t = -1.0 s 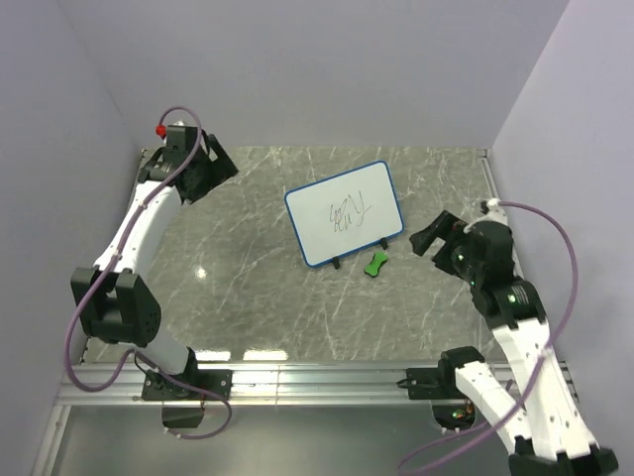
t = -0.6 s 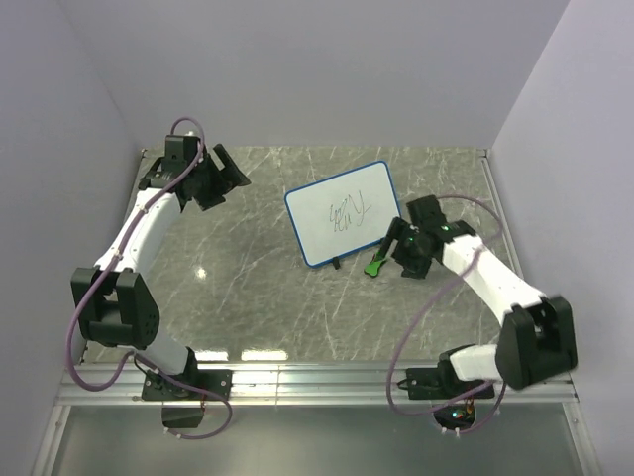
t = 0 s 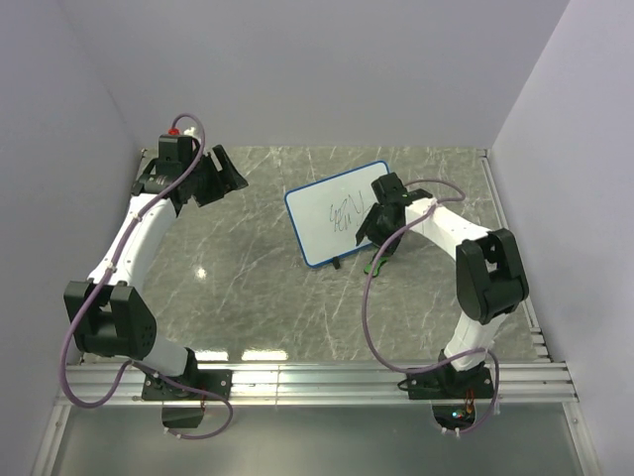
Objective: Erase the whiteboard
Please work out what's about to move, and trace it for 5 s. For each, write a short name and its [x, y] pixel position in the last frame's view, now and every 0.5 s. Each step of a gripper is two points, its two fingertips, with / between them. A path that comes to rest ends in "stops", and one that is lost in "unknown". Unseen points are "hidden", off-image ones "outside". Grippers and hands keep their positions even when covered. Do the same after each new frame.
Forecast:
green eraser: [375, 264] [377, 263] [377, 263] [378, 262] [390, 256] [399, 262] [382, 239] [350, 198] [345, 214] [335, 237] [336, 253]
robot's left gripper: [223, 194]/[246, 183] [225, 196]/[247, 185] [227, 197]/[249, 186] [236, 193]/[258, 184] [267, 155]/[287, 148] [315, 183]/[330, 178] [326, 188]/[331, 187] [329, 194]/[329, 194] stops
robot's right gripper: [359, 244]/[376, 255] [369, 250]/[385, 258] [374, 263]/[381, 266] [375, 261]/[382, 264] [388, 250]/[394, 254] [398, 257]/[405, 260] [382, 237]/[389, 240] [335, 175]/[340, 179] [344, 211]/[349, 215] [333, 235]/[338, 239] [335, 249]/[339, 254]

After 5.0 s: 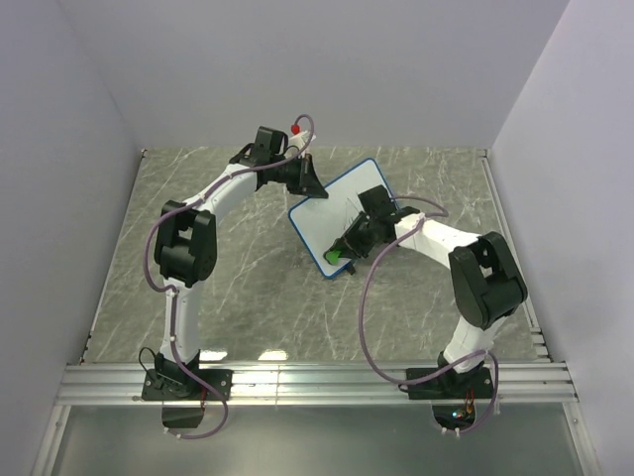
blue-framed whiteboard: [347, 217] [344, 214] [342, 212] [342, 212] [339, 211] [335, 209] stops
green eraser: [336, 253] [358, 204] [354, 187] [335, 208] [341, 209] [336, 181] [357, 209] [356, 183] [356, 170] hidden hidden
robot's left gripper: [326, 196]/[326, 196] [323, 194]/[323, 194] [321, 195]/[321, 195] [320, 196]/[320, 196] [318, 194]/[319, 194] [313, 192]/[313, 192] [313, 192]/[313, 192] [312, 193]/[312, 193] [313, 193]/[314, 193] [296, 206]/[318, 204] [252, 177]/[283, 172]
robot's right gripper: [335, 249]/[339, 254] [357, 203]/[361, 208] [353, 183]/[356, 188] [332, 207]/[335, 212] [343, 222]/[346, 227] [332, 167]/[335, 173] [362, 218]/[365, 224] [352, 174]/[355, 179] [367, 182]/[370, 187] [404, 234]/[424, 258] [395, 205]/[419, 225]

